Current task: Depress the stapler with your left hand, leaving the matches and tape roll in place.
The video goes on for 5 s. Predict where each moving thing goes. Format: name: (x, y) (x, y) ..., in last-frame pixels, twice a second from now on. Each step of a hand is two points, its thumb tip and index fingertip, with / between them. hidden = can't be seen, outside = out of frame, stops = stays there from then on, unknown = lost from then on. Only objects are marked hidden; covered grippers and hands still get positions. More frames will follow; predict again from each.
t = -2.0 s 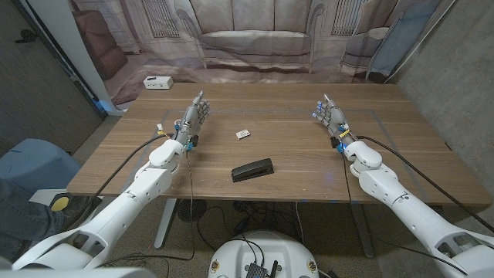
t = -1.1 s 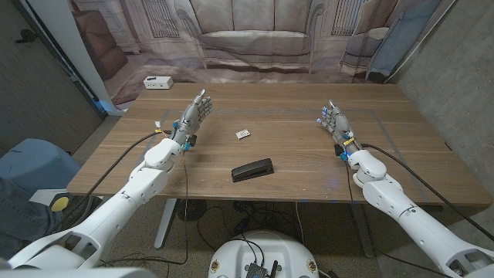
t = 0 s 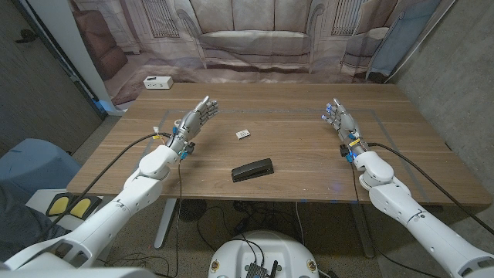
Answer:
left hand: (208, 97)/(216, 101) (208, 100)/(217, 103) (207, 105)/(217, 107) (210, 111)/(221, 111) (215, 116)/(227, 115) (222, 120)/(231, 116) (227, 126)/(236, 118) (235, 134)/(241, 122) (241, 144)/(247, 127) (247, 151)/(251, 131) (251, 154)/(253, 134)

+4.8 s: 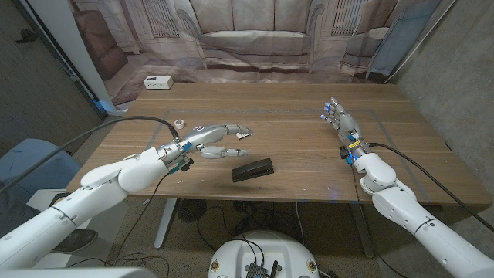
left hand: (249, 153)/(252, 133) (252, 156)/(255, 137) (255, 160)/(258, 141) (258, 164)/(259, 146) (260, 168)/(261, 151) (261, 171)/(262, 154) (261, 173)/(261, 158) (261, 176)/(261, 160) (262, 177)/(262, 163) stops
right hand: (333, 98)/(326, 104) (335, 100)/(329, 106) (337, 100)/(330, 106) (338, 102)/(331, 107) (339, 103)/(332, 109) (340, 105)/(333, 110) (342, 106)/(334, 112) (342, 107)/(335, 112) (343, 108)/(336, 113) (345, 110)/(337, 115) (347, 111)/(339, 116)

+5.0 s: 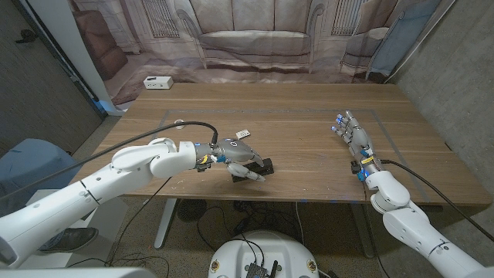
right hand: (347, 111)/(339, 116) (350, 111)/(341, 116) (353, 111)/(344, 115) (355, 111)/(347, 115) stops

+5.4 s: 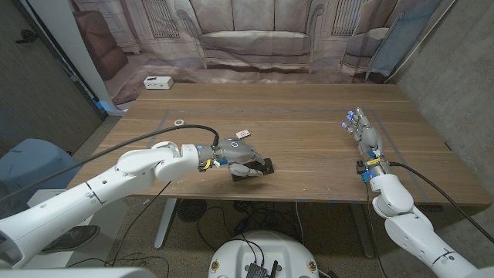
left hand: (262, 174)/(265, 164) (262, 172)/(264, 161) (262, 170)/(264, 160) (262, 167)/(264, 156) (262, 161)/(265, 149) (260, 154)/(264, 141) (260, 145)/(263, 134) (256, 136)/(259, 125) (251, 127)/(253, 118) (244, 118)/(247, 110) (239, 109)/(241, 103)
right hand: (358, 108)/(350, 112) (358, 108)/(350, 111) (359, 108)/(350, 111) (359, 107)/(350, 110) (359, 106)/(350, 109) (360, 105)/(351, 108) (360, 104)/(351, 107) (358, 104)/(349, 107) (356, 103)/(348, 106) (355, 101)/(347, 105) (354, 99)/(346, 103)

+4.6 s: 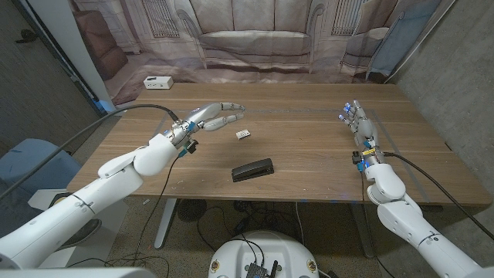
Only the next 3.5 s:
left hand: (243, 116)/(245, 109) (237, 108)/(239, 102) (232, 100)/(233, 95) (229, 93)/(231, 90) (227, 89)/(230, 86) (224, 86)/(229, 84) (221, 87)/(226, 87) (218, 88)/(223, 92)
right hand: (355, 100)/(347, 104) (353, 98)/(346, 103) (352, 97)/(344, 101) (350, 96)/(342, 100) (348, 96)/(340, 101) (346, 97)/(338, 101) (343, 97)/(335, 103) (341, 99)/(333, 104)

